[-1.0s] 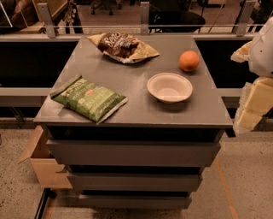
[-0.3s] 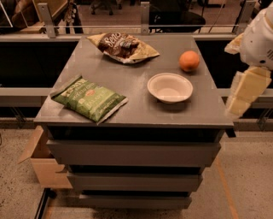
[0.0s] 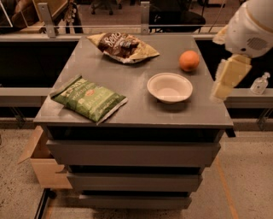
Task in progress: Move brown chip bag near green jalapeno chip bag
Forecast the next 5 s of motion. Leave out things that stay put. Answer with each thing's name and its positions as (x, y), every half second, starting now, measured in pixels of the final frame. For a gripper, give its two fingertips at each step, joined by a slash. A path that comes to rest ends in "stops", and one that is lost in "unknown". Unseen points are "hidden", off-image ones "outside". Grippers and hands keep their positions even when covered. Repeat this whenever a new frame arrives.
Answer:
robot gripper: (215, 100)/(214, 40) (196, 86)/(200, 34) (185, 79)/(193, 29) (175, 72)/(185, 24) (157, 61)/(167, 19) (140, 55)/(151, 19) (133, 58)/(144, 24) (129, 60)/(140, 28) (122, 64)/(132, 33) (119, 64)/(129, 36) (121, 60)/(128, 39)

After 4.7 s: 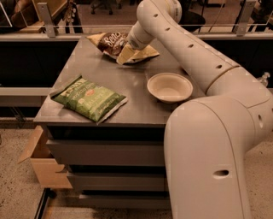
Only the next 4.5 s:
brown chip bag: (123, 48) (123, 47) (113, 44) (100, 40) (94, 46) (92, 55) (93, 63) (93, 64) (93, 66) (93, 67)
robot gripper: (119, 63)/(128, 36) (122, 58)/(128, 41) (117, 51)/(121, 40) (108, 42)/(112, 36) (105, 45)/(108, 40) (105, 54)/(108, 49) (105, 62)/(109, 57) (105, 63)/(109, 58) (102, 71)/(110, 52) (99, 78)/(112, 45)

